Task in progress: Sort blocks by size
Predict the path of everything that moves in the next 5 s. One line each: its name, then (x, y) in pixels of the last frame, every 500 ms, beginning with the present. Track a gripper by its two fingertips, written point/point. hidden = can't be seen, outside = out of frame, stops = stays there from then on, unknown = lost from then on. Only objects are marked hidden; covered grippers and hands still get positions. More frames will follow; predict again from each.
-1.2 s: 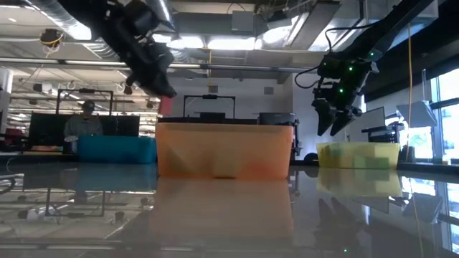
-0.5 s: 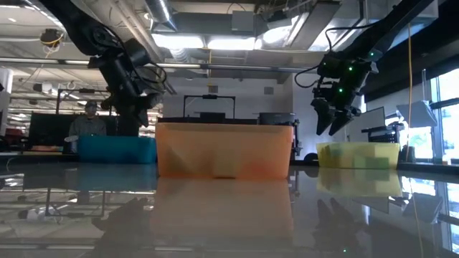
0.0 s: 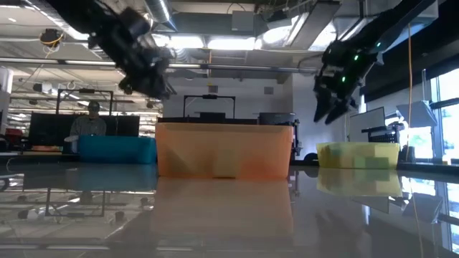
robot's left gripper: (160, 101)/(167, 99) (189, 69)/(191, 67) (185, 59)/(185, 58) (158, 50)/(158, 50) (150, 55)/(150, 55) (139, 55)/(139, 55) (131, 61)/(131, 61) (121, 61)/(121, 61) stops
robot's right gripper: (315, 124)/(326, 126) (298, 80)/(302, 86) (313, 79)/(313, 80) (336, 66)/(336, 67) (351, 77)/(351, 79) (351, 90)/(351, 92) stops

